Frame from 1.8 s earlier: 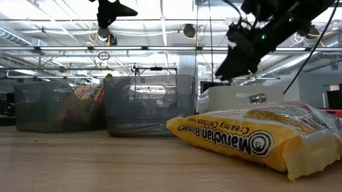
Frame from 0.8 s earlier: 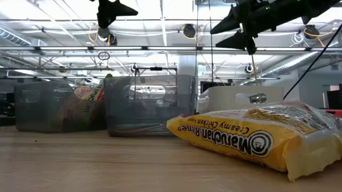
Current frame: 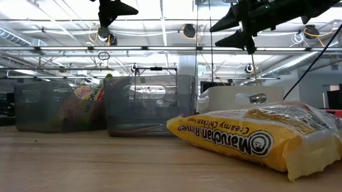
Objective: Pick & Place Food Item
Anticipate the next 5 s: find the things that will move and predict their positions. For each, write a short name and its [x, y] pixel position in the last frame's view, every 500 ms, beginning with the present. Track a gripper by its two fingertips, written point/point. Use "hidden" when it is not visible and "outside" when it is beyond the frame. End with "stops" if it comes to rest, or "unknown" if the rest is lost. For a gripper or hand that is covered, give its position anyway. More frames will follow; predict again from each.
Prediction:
robot's left gripper: [138, 12]/outside [138, 12]/outside [138, 12]/outside [138, 12]/outside [142, 6]/outside outside outside outside outside stops
robot's right gripper: [210, 32]/[215, 44] [210, 32]/[215, 44] [210, 32]/[215, 44] [210, 31]/[216, 45] [208, 14]/[212, 30] outside outside [306, 19]/[283, 27] outside/[328, 65] [330, 45]/[314, 57] [297, 70]/[288, 80]

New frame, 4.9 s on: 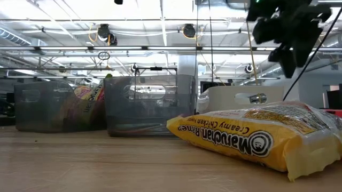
red and yellow ramen packet: [314, 118] [314, 118] [314, 118] [314, 118] [314, 118] [314, 118] [314, 118] [313, 117] [306, 107] [294, 91] [299, 76]
robot's right gripper: [301, 64]/[291, 75] [292, 87]/[286, 97] [319, 106]/[314, 115] [302, 112]/[297, 118] [302, 115]/[297, 122] [305, 117]/[301, 125] [306, 121]/[305, 122] [305, 115]/[305, 115] [302, 91]/[302, 91] [301, 65]/[301, 65] [300, 50]/[300, 50]

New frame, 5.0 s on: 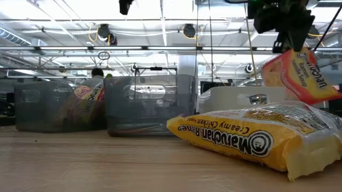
red and yellow ramen packet: [299, 76] [268, 36] hidden hidden hidden hidden hidden hidden hidden [178, 0] hidden
robot's right gripper: [300, 50]/[300, 50] [270, 9]/[270, 9] outside outside outside outside outside outside outside outside outside

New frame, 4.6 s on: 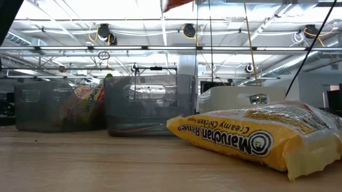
red and yellow ramen packet: [178, 0] hidden [90, 0] [66, 25] [68, 48] [71, 70] [72, 85] [73, 94] [72, 103] stops
robot's left gripper: outside outside outside outside [70, 28]/[69, 28] [78, 44]/[78, 44] [83, 59]/[83, 58] [89, 65]/[88, 64] [91, 70]/[89, 65] [106, 47]/[105, 37] [121, 11]/outside
robot's right gripper: outside outside outside outside outside outside outside outside outside outside outside/[191, 8]

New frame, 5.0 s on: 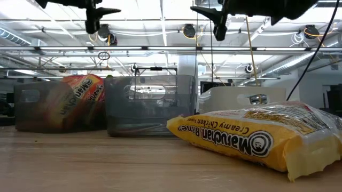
robot's left gripper: [121, 11]/outside [123, 4]/outside [124, 9]/outside outside outside outside outside outside outside outside [128, 2]/outside
robot's right gripper: outside/[191, 8] outside/[197, 9] outside/[198, 12] outside/[198, 10] outside outside/[201, 0] outside/[201, 4] outside [198, 34]/[202, 43] [201, 72]/[206, 80] [215, 104]/[220, 110]

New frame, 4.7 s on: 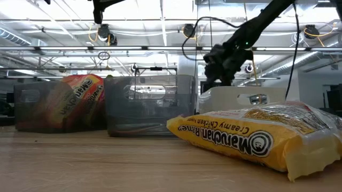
green-handled copper utensil: hidden hidden hidden hidden hidden [189, 73] [177, 37] [172, 16] [170, 16] [168, 20] [167, 24]
robot's left gripper: outside [130, 6]/outside [137, 13]/[138, 0] [137, 12]/outside [137, 10]/outside [137, 11]/outside [143, 20]/[143, 6] [166, 18]/[166, 4] [166, 27]/[167, 11] [164, 32]/[166, 17] [162, 34]/[164, 22]
robot's right gripper: [205, 88]/[210, 95] [215, 109]/[221, 115] [215, 116]/[221, 122] [216, 120]/[217, 121] [212, 112]/[212, 112] [211, 79]/[211, 79] [205, 43]/[205, 43] [201, 24]/[201, 24] stops

